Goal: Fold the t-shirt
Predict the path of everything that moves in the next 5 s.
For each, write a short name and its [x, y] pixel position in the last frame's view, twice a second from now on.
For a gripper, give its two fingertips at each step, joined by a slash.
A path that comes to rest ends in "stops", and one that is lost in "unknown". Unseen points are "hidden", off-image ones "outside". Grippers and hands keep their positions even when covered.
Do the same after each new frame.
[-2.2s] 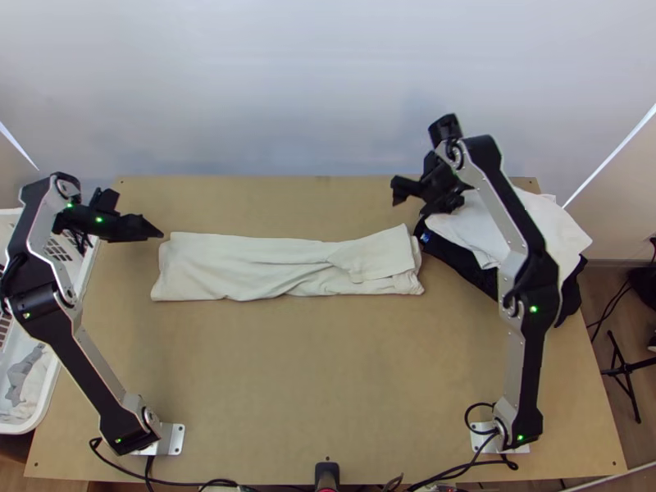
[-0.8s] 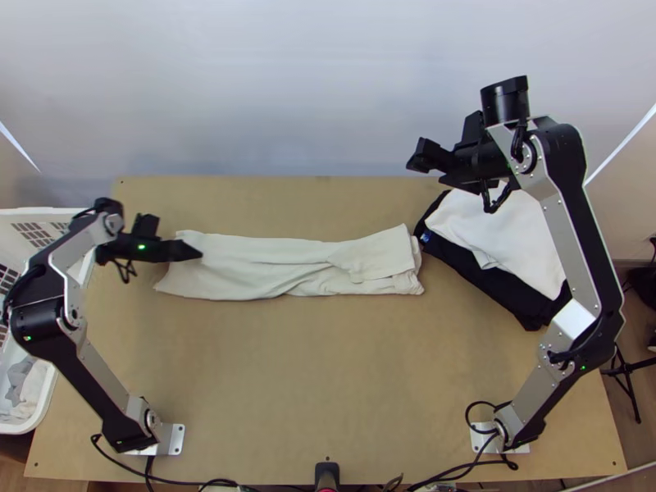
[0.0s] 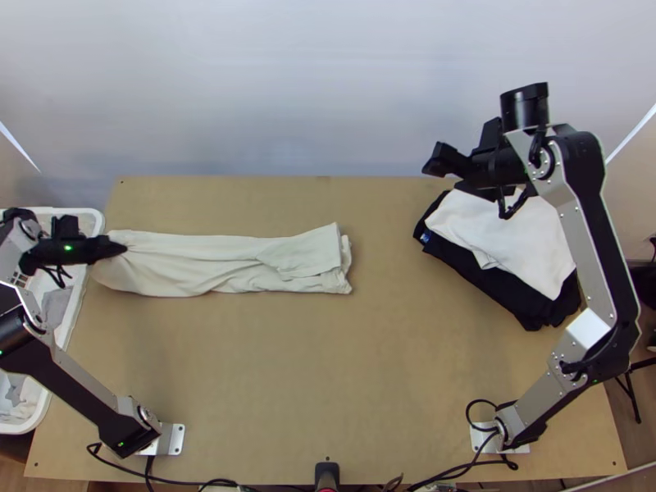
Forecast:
cream t-shirt: [223, 262] [252, 261] [281, 260] [284, 263] [288, 265] [289, 266] [287, 265] [284, 264] [363, 200] [443, 161] [487, 154]
robot's left gripper: [128, 248]/[129, 247] [206, 234]/[207, 234] [273, 245]/[274, 245] [311, 240]/[332, 244] [298, 198]/[322, 201] [259, 196]/[283, 196] [240, 195]/[264, 193] [224, 196]/[249, 193] [218, 201]/[242, 198] stops
robot's right gripper: [418, 170]/[454, 187] [428, 170]/[463, 188] [444, 174]/[479, 195] [428, 192]/[462, 211] [384, 227]/[416, 242] [337, 261]/[366, 271] [325, 264]/[352, 271] [316, 258]/[321, 259] [348, 189]/[352, 191] [445, 132]/[447, 135] [495, 126]/[497, 130]

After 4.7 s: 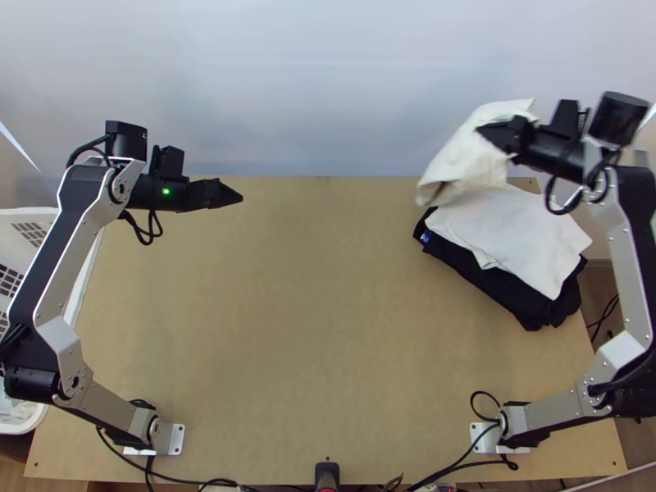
cream t-shirt: [475, 152] [496, 156] [509, 181] [522, 205] [527, 215] stops
robot's left gripper: [220, 204]/[244, 200] [219, 202]/[244, 199] [215, 203]/[239, 199] [218, 199]/[242, 195] [210, 185]/[235, 178] [177, 186]/[203, 177] [153, 193]/[185, 184] [90, 187]/[132, 175] [46, 243]/[95, 229] [84, 288]/[130, 278] [105, 303]/[145, 292]
robot's right gripper: [473, 128]/[475, 131] [504, 131]/[506, 134] [546, 171]/[551, 180] [629, 220]/outside [574, 174]/[625, 180] [537, 209]/[577, 218] [552, 191]/[598, 199] [598, 149]/outside [543, 226]/[602, 222] [494, 286]/[544, 275] [459, 299]/[497, 291]

